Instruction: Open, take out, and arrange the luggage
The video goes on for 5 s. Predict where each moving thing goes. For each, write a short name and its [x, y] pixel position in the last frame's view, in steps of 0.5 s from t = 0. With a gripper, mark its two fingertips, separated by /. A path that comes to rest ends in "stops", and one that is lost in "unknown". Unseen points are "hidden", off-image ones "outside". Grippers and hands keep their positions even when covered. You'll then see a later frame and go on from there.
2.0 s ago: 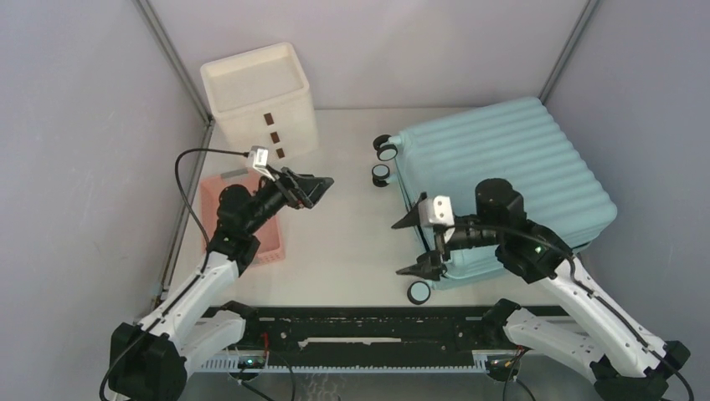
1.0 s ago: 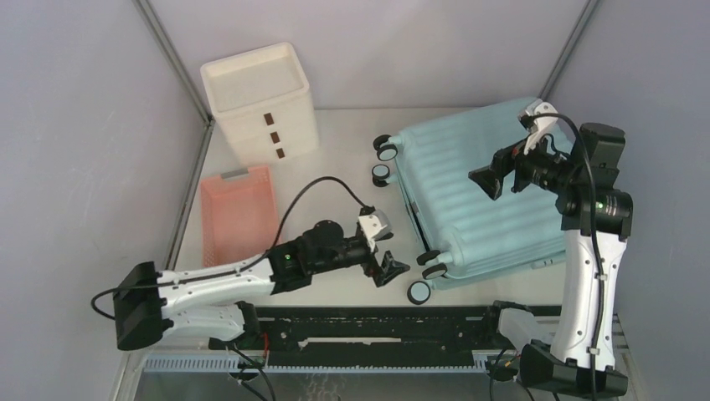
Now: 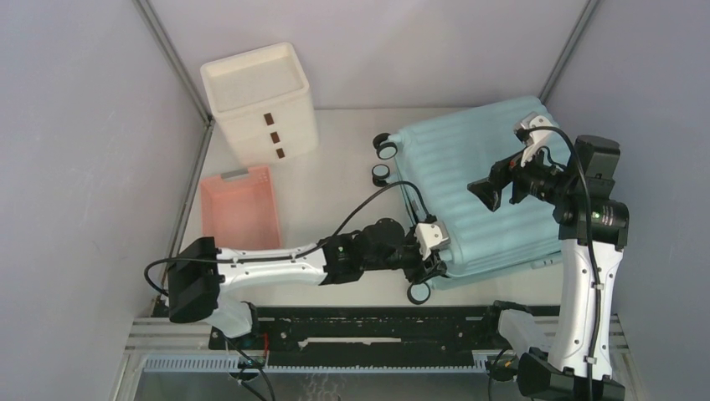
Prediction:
light blue suitcase: [497, 194] [494, 179] [491, 165] [490, 151] [490, 146] [490, 138] [486, 134] [482, 131] stops
robot's left gripper: [438, 251]/[444, 267] [414, 191]/[420, 202] [408, 97]/[414, 100] [397, 55]/[402, 50] [395, 50]/[399, 45] [392, 45]/[398, 38] [319, 73]/[335, 67] [304, 146]/[323, 142] [279, 176]/[299, 171] [260, 210]/[289, 199] [269, 228]/[294, 218]
robot's right gripper: [470, 184]/[496, 164] [474, 175]/[501, 152] [473, 164]/[501, 131] [467, 150]/[490, 135] [478, 88]/[483, 97] [490, 71]/[490, 71] [506, 8]/[506, 8] outside outside/[512, 4] [497, 60]/[502, 63] [471, 165]/[488, 147]

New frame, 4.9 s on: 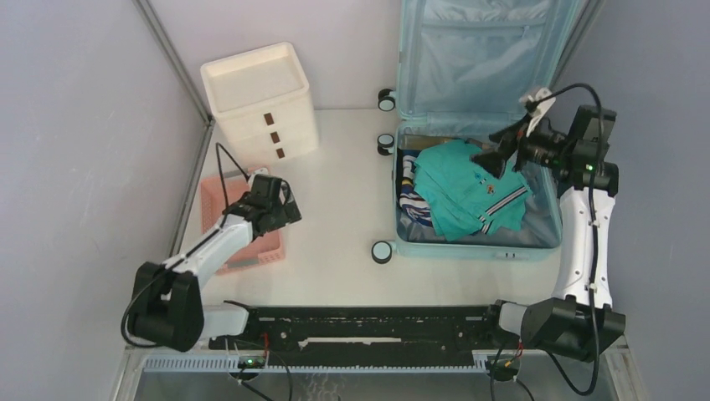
pink plastic basket: [241, 218] [268, 223] [297, 223] [303, 223] stops
teal shirt with striped trim: [469, 189] [469, 189] [469, 189] [470, 190] [472, 193] [462, 194] [455, 198] [443, 201] [427, 202] [389, 200] [362, 191]
robot's left gripper: [266, 226]/[293, 215] [309, 232]/[320, 230] [339, 232]/[356, 229] [310, 214]/[335, 210] [320, 196]/[339, 189] [374, 180]/[385, 164] [410, 185]/[419, 164] [425, 181]/[427, 177] [403, 185]/[403, 185] [357, 189]/[357, 189] [328, 178]/[328, 178]
robot's right gripper: [472, 155]/[490, 137] [462, 200]/[480, 180] [427, 203]/[445, 180] [431, 191]/[442, 181] [447, 179]/[449, 178] [449, 190]/[450, 189] [446, 201]/[446, 199] [435, 212]/[435, 210] [432, 226]/[434, 204] [435, 222]/[440, 197] [425, 225]/[430, 200]

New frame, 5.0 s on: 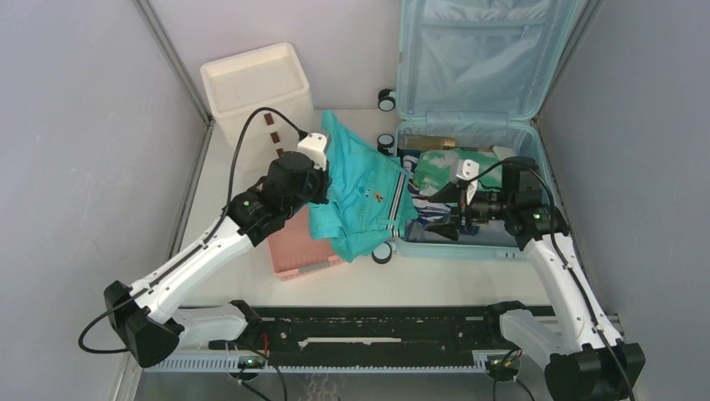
pink plastic basket: [303, 223] [291, 222] [251, 220] [232, 219] [231, 218] [234, 219] [291, 214] [308, 214] [308, 214] [309, 215] [309, 209]
teal shirt with striped trim: [361, 191] [321, 204] [299, 213] [263, 210] [250, 225] [250, 224] [301, 223] [312, 219] [309, 219] [309, 220] [316, 212]
robot's left gripper: [328, 178]/[328, 178] [296, 190]/[296, 190] [274, 208]/[274, 208] [254, 171]/[254, 171] [221, 198]/[221, 198] [237, 216]/[237, 216] [302, 209]/[302, 209] [280, 184]/[292, 186] [245, 161]/[279, 166] [270, 203]/[287, 204] [279, 226]/[281, 225]
robot's right gripper: [423, 225]/[428, 200] [418, 220]/[424, 196] [414, 225]/[419, 201] [413, 226]/[418, 202] [412, 226]/[417, 202] [413, 225]/[418, 201] [416, 224]/[422, 201] [404, 232]/[408, 208] [386, 232]/[389, 215] [415, 199]/[421, 188] [438, 190]/[454, 178]

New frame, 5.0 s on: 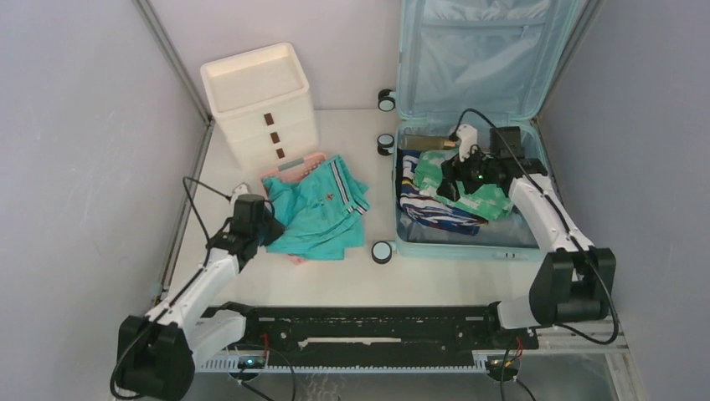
green tie-dye garment: [465, 183] [464, 186] [466, 186] [478, 183] [459, 177] [409, 184] [370, 194] [370, 202] [372, 207] [371, 206] [368, 201]
robot's left gripper: [279, 228]/[282, 226] [263, 243]/[279, 229] [264, 220]/[281, 207] [301, 197]/[314, 186] [331, 182]/[343, 171] [319, 189]/[332, 180] [273, 204]/[293, 194] [297, 215]/[315, 203] [307, 213]/[324, 204] [319, 209]/[319, 209] [309, 193]/[315, 190]
robot's right gripper: [437, 192]/[454, 178] [433, 193]/[451, 172] [442, 183]/[447, 178] [457, 175]/[457, 175] [452, 162]/[452, 162] [412, 162]/[412, 162] [369, 156]/[369, 156] [350, 195]/[350, 195] [351, 196]/[351, 196] [351, 195]/[351, 195] [351, 188]/[351, 188]

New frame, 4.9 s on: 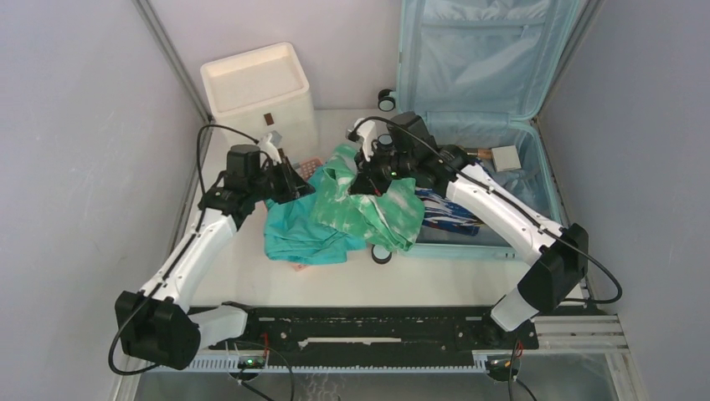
green tie-dye garment: [368, 200] [369, 203] [369, 203] [369, 203] [360, 196] [342, 191] [328, 197] [314, 202] stops
robot's left gripper: [312, 190]/[314, 189] [312, 221]/[322, 207] [316, 223]/[323, 205] [322, 221]/[325, 213] [315, 204]/[315, 204] [291, 182]/[291, 182] [270, 183]/[270, 183] [259, 193]/[262, 191] [244, 168]/[253, 161] [294, 214]/[304, 209] [267, 200]/[281, 192]
robot's right gripper: [351, 189]/[351, 189] [354, 189]/[354, 189] [354, 188]/[354, 188] [353, 188]/[353, 188] [353, 189]/[353, 189] [322, 170]/[322, 170] [287, 190]/[287, 190] [273, 195]/[284, 189] [327, 172]/[335, 149] [417, 218]/[425, 191] [417, 220]/[426, 193]

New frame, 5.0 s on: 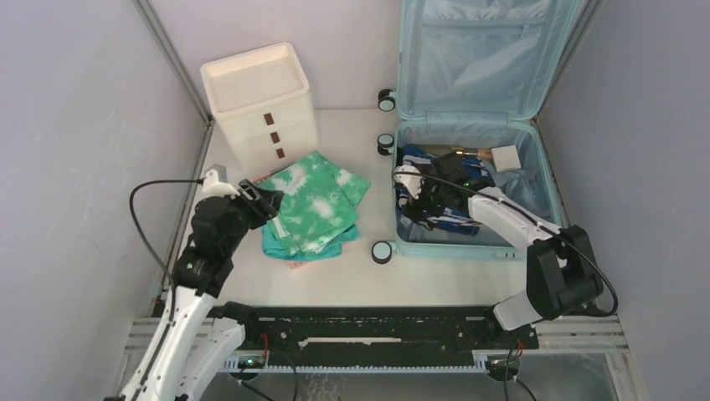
blue, white and red patterned garment: [445, 192] [446, 191] [457, 190] [460, 194] [460, 178] [420, 168] [378, 168] [355, 178] [337, 191] [321, 201] [325, 198]
robot's left gripper: [266, 200]/[280, 192] [264, 210]/[277, 202] [276, 206]/[289, 199] [287, 203]/[300, 197] [289, 202]/[302, 196] [277, 200]/[291, 194] [256, 213]/[271, 206] [244, 227]/[259, 218] [238, 235]/[252, 226] [260, 210]/[268, 206] [300, 200]/[300, 200]
robot's right gripper: [416, 220]/[426, 194] [422, 205]/[425, 198] [440, 191]/[441, 189] [447, 191]/[449, 189] [454, 174]/[456, 173] [424, 149]/[426, 148] [371, 145]/[374, 144] [312, 163]/[315, 162] [267, 201]/[285, 191] [287, 169]/[296, 154] [337, 190]/[339, 186]

